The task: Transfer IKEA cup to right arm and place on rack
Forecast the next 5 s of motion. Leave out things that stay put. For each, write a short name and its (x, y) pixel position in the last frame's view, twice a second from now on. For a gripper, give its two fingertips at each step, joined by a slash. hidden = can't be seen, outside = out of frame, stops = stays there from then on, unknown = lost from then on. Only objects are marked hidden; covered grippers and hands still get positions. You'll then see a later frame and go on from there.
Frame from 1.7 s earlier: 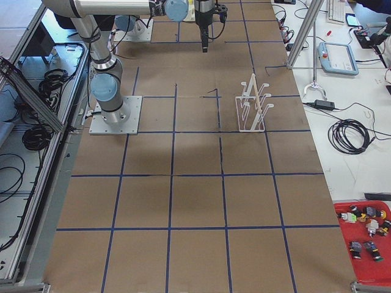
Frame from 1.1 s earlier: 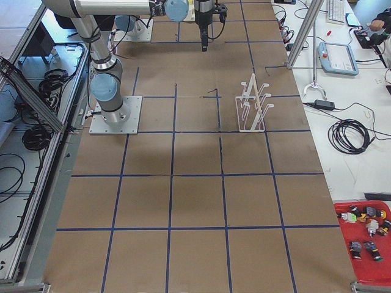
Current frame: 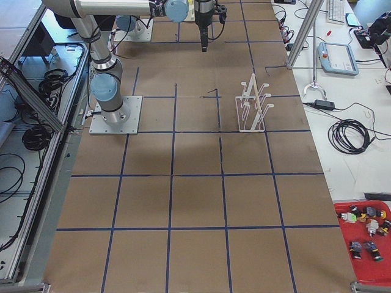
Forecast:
robot's left gripper: outside outside outside outside/(210, 0) (209, 4)/(210, 11) (206, 9)/(207, 15) (206, 9)/(207, 15) (206, 11)/(207, 14) (207, 10)/(207, 11) outside outside

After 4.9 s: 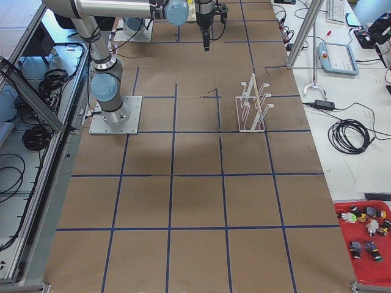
light blue cup: hidden hidden hidden hidden (233, 2) (231, 10) (230, 13) stops
robot's left gripper: outside outside outside outside (229, 3)/(228, 3) (226, 13)/(226, 13) (225, 14)/(225, 15) stops
robot's right gripper: (206, 38)/(207, 51) (216, 37)/(213, 51) (225, 26)/(219, 43) (229, 24)/(221, 41) (229, 24)/(220, 39) (230, 20)/(222, 35) (229, 17)/(221, 31) (228, 15)/(219, 29) (229, 11)/(220, 26) (231, 10)/(223, 25) (234, 9)/(226, 24)

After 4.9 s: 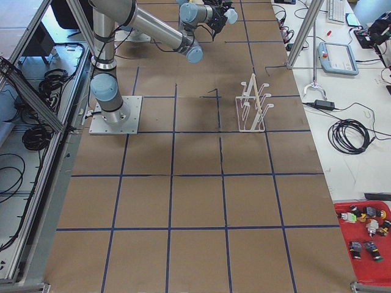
light blue cup: (230, 15) (230, 15) (230, 16) (230, 16) (230, 16) (230, 16) (230, 16) (240, 22) (250, 29) (260, 40) (270, 54)
robot's left gripper: (224, 15)/(223, 15) (224, 15)/(223, 15) (224, 15)/(223, 15) (224, 15)/(223, 15) (224, 15)/(223, 15) (226, 13)/(221, 14) (228, 10)/(217, 12) (233, 5)/(223, 7) (235, 3)/(231, 7) outside/(232, 4) outside
robot's right gripper: (234, 9)/(225, 24) (235, 10)/(226, 24) (237, 9)/(228, 24) (238, 10)/(229, 24) (237, 12)/(231, 23) (237, 12)/(231, 22) (237, 12)/(231, 22) (242, 15)/(236, 27) (256, 25)/(252, 38) (267, 34)/(266, 47) (281, 47)/(283, 57)

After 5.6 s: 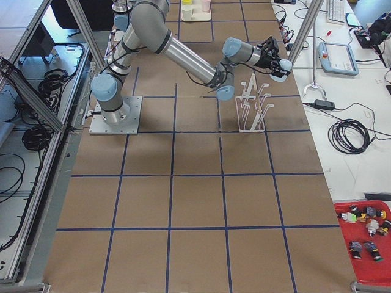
light blue cup: (281, 70) (279, 72) (276, 74) (274, 75) (271, 76) (268, 77) (268, 78) (268, 78) (267, 80) (265, 83) (263, 87)
robot's left gripper: outside outside outside outside outside/(187, 1) (189, 0)/(190, 6) (190, 7)/(190, 13) (190, 9)/(190, 15) (189, 10)/(189, 16) (189, 11)/(189, 16) (188, 13)/(188, 13)
robot's right gripper: (287, 65)/(290, 74) (284, 68)/(286, 77) (283, 68)/(286, 77) (278, 71)/(281, 80) (274, 72)/(276, 82) stops

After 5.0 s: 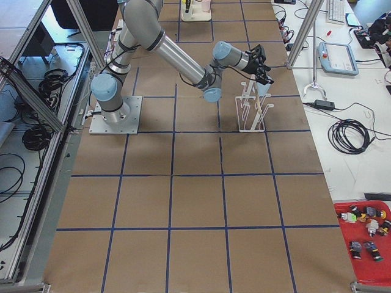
cream white cup: (187, 12) (190, 8) (193, 4) hidden hidden hidden hidden hidden hidden hidden (235, 8)
robot's left gripper: (188, 13)/(188, 13) (189, 12)/(189, 12) (194, 4)/(194, 4) outside outside outside outside outside outside outside (231, 7)/(231, 7)
robot's right gripper: (271, 71)/(273, 82) (270, 70)/(272, 83) (269, 70)/(272, 83) (272, 60)/(275, 73) (273, 50)/(277, 62) (267, 37)/(272, 50) (256, 27)/(257, 43) (249, 22)/(244, 41) (245, 21)/(237, 37) (242, 22)/(234, 36) (238, 19)/(230, 33)

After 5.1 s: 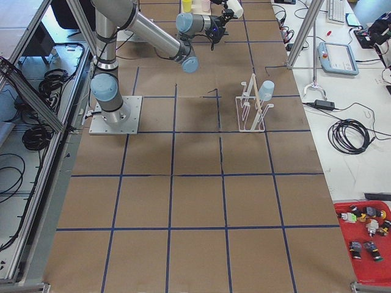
cream white cup: (235, 8) (231, 12) (227, 16) stops
robot's left gripper: (229, 9)/(228, 9) (224, 14)/(223, 14) (221, 16)/(221, 16) (221, 16)/(221, 16) (221, 16)/(221, 16) (221, 16)/(221, 16) (221, 16)/(221, 16) (221, 16)/(221, 16) (221, 16)/(220, 16) (224, 14)/(218, 15) (227, 9)/(215, 12)
robot's right gripper: (237, 19)/(229, 33) (236, 18)/(227, 31) (233, 16)/(224, 29) (232, 15)/(223, 28) (233, 14)/(224, 27) (233, 14)/(224, 27) (234, 12)/(225, 25) stops

